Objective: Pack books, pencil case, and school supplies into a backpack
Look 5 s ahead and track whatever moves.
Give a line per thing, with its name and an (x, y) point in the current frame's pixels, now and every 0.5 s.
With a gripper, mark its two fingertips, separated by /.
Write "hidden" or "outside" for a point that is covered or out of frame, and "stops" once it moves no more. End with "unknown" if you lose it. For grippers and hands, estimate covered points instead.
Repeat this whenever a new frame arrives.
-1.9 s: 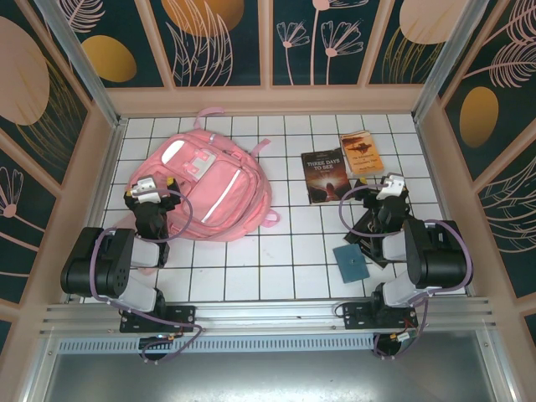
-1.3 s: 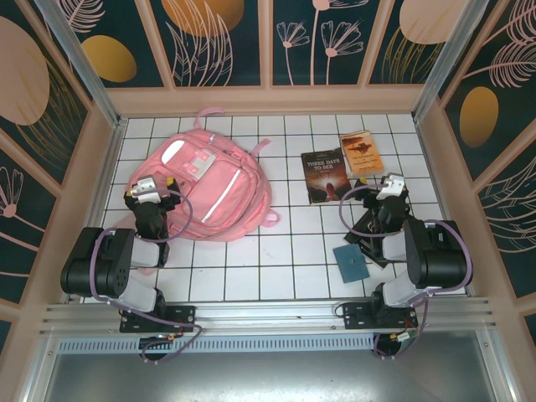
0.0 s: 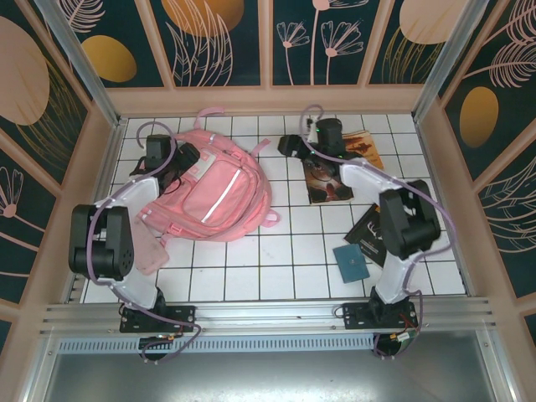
pink backpack: (202, 186) (209, 182) (217, 182) (222, 183) stops
robot's left gripper: (180, 163)/(196, 148) (196, 160)/(209, 149) (226, 150)/(240, 141) (233, 159)/(253, 156) (247, 180)/(259, 179) (250, 178)/(255, 178) (249, 163)/(250, 163) stops
robot's right gripper: (280, 143)/(298, 148) (258, 170)/(265, 171) (261, 207)/(271, 210) (294, 177)/(310, 182) (299, 174)/(316, 180) (299, 176)/(315, 182) (288, 180)/(297, 177) (274, 181)/(279, 177) (276, 193)/(281, 189) (272, 190)/(278, 185) (272, 198)/(279, 193)

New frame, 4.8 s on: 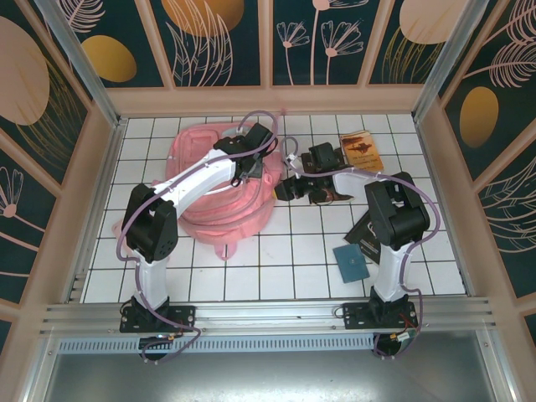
pink backpack: (224, 183) (225, 182) (226, 181) (226, 181) (226, 181) (226, 181) (227, 179) (231, 177) (235, 176) stops
robot's left gripper: (248, 165)/(248, 165) (248, 163)/(249, 163) (249, 162)/(250, 162) (249, 162)/(250, 162) (249, 162)/(250, 162) (249, 162)/(250, 162) (248, 157)/(249, 157) (256, 154)/(257, 154) (260, 153)/(261, 153) stops
robot's right gripper: (272, 193)/(278, 189) (274, 198)/(278, 194) (281, 198)/(281, 197) (278, 191)/(284, 187) (279, 195)/(282, 192) (280, 193)/(280, 192) (270, 207)/(271, 207) (246, 224)/(248, 221) (273, 178)/(284, 180) (267, 173)/(274, 177) (267, 177)/(274, 181)

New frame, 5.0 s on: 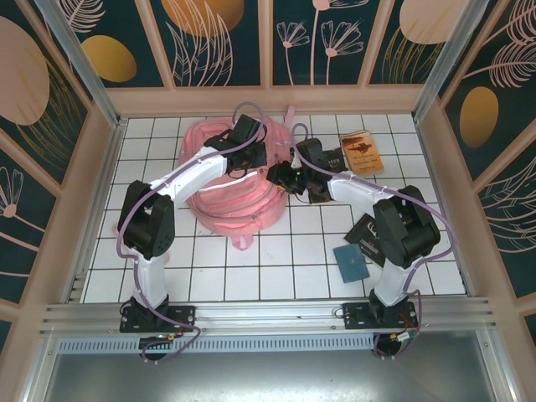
pink backpack: (236, 176) (234, 175) (233, 173) (233, 173) (235, 173) (239, 173) (246, 169) stops
robot's left gripper: (261, 155)/(262, 155) (242, 154)/(259, 150) (240, 208)/(252, 204) (252, 216)/(258, 213) (256, 215)/(256, 214) (239, 217)/(240, 217) (215, 212)/(216, 211) (236, 221)/(246, 219) (238, 217)/(245, 217) (239, 214)/(241, 214) (219, 209)/(220, 208)
robot's right gripper: (267, 177)/(274, 181) (264, 174)/(266, 176) (261, 167)/(262, 169) (261, 168)/(262, 169) (263, 168)/(264, 169) (278, 168)/(279, 168) (284, 165)/(285, 165) (284, 165)/(285, 166) (284, 165)/(284, 166) (286, 166)/(287, 166) (291, 166)/(291, 166)

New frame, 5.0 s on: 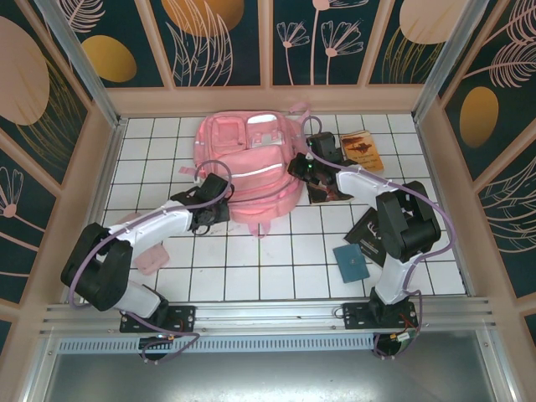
pink backpack: (250, 167) (252, 159) (251, 162) (252, 163) (252, 165) (256, 168) (260, 169) stops
robot's left gripper: (219, 209)/(221, 209) (209, 189)/(210, 189) (211, 194)/(211, 194) (213, 192)/(214, 192) (214, 194)/(214, 194) (208, 192)/(209, 192) (211, 202)/(222, 201) (225, 197)/(237, 200) (213, 199)/(226, 199) (225, 198)/(236, 200) (231, 198)/(237, 200)
robot's right gripper: (291, 166)/(291, 166) (286, 162)/(293, 163) (243, 165)/(256, 156) (227, 177)/(234, 164) (225, 189)/(231, 175) (236, 187)/(236, 187) (242, 178)/(242, 178) (248, 168)/(248, 168) stops

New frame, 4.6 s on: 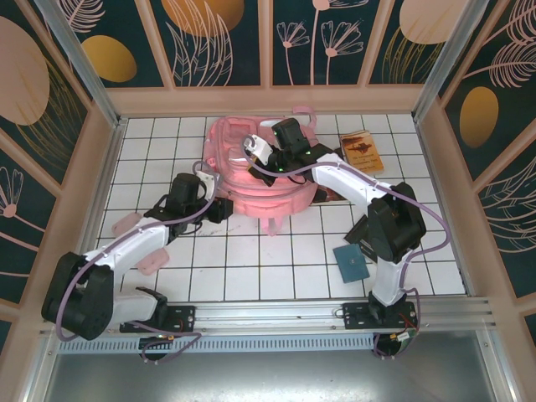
pink backpack: (262, 168) (262, 168) (263, 168) (265, 170) (265, 174) (265, 178) (249, 184) (229, 190) (213, 194) stops
dark Three Days to See book: (327, 177) (327, 177) (327, 177) (327, 177) (327, 177) (327, 177) (327, 177) (327, 177) (327, 177) (318, 178) (314, 179)
robot's left gripper: (228, 200)/(236, 202) (232, 198)/(235, 200) (223, 193)/(223, 193) (212, 187)/(213, 187) (183, 183)/(206, 178) (183, 182)/(208, 172) (188, 182)/(212, 173) (199, 178)/(221, 170) (256, 167)/(273, 161) (296, 172)/(309, 169) (298, 177)/(312, 173)
robot's right gripper: (248, 167)/(248, 167) (248, 167)/(248, 167) (250, 166)/(250, 166) (251, 174)/(251, 174) (256, 167)/(266, 154) (295, 148)/(315, 151) (252, 153)/(268, 152) (309, 142)/(326, 146) (339, 175)/(354, 180) (331, 188)/(336, 190) (332, 188)/(332, 189)

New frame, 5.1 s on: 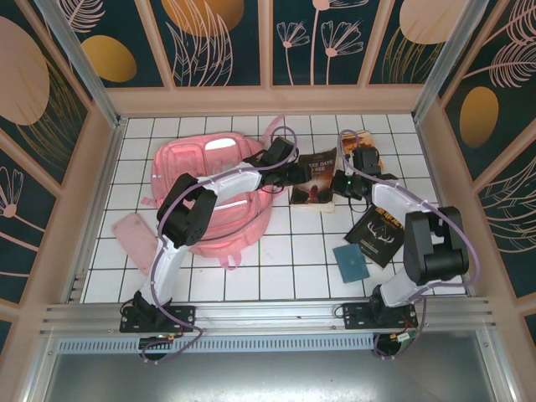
dark Three Days to See book: (313, 179) (319, 182) (319, 183) (319, 185) (319, 186) (320, 186) (315, 183) (292, 153) (271, 121) (265, 116) (280, 123)
robot's left gripper: (298, 177)/(313, 173) (299, 179)/(317, 173) (300, 181)/(313, 177) (297, 192)/(307, 188) (302, 194)/(311, 190) (303, 193)/(310, 189) (313, 187)/(317, 184) (298, 180)/(300, 178) (275, 131)/(276, 129) (273, 126)/(274, 123) (266, 137)/(270, 124)
robot's right gripper: (333, 184)/(333, 184) (336, 174)/(337, 175) (334, 172)/(347, 177) (333, 181)/(342, 184) (330, 185)/(337, 188) (331, 184)/(338, 187) (324, 184)/(331, 186) (321, 168)/(337, 176) (293, 139)/(299, 152) (285, 128)/(285, 141) (290, 132)/(291, 134)

